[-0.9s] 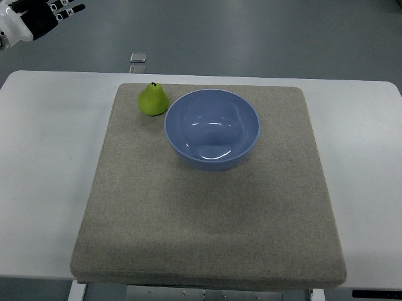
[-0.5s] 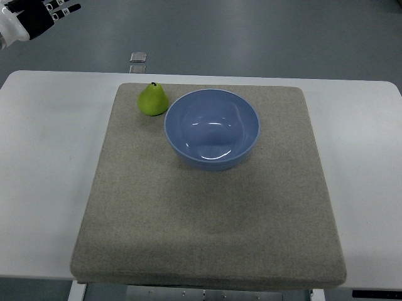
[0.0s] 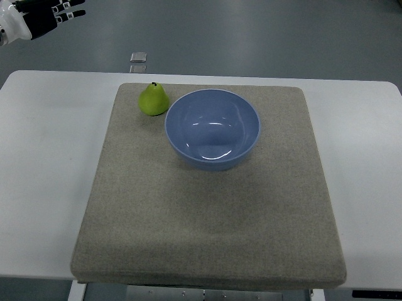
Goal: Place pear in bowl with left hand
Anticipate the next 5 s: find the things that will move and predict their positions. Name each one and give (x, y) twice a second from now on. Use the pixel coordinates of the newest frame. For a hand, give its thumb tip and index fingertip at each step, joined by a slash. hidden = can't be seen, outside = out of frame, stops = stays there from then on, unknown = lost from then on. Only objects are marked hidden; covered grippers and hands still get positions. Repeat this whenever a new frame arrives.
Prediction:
green pear: (153, 100) (153, 100) (153, 100) (153, 100) (153, 101) (152, 103) (156, 95) (163, 80) (190, 96) (205, 117) (205, 144)
black and white robot hand: outside (121, 55)/(125, 13) (130, 86)/(144, 46) (138, 111)/(159, 73) (144, 121)/(162, 85) (148, 123)/(161, 90) (153, 116)/(167, 84) (160, 103)/(178, 71) (185, 119)/(208, 87) (199, 140)/(224, 109) (198, 135)/(229, 88)

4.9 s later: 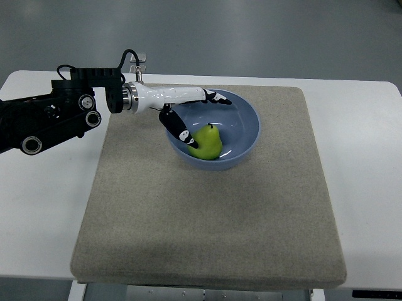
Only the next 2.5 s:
black and white robot hand: (197, 147)/(231, 103) (202, 82)/(221, 24) (168, 46)/(170, 8) (134, 23)/(131, 3) (111, 24)/(116, 11) (107, 29)/(114, 19)

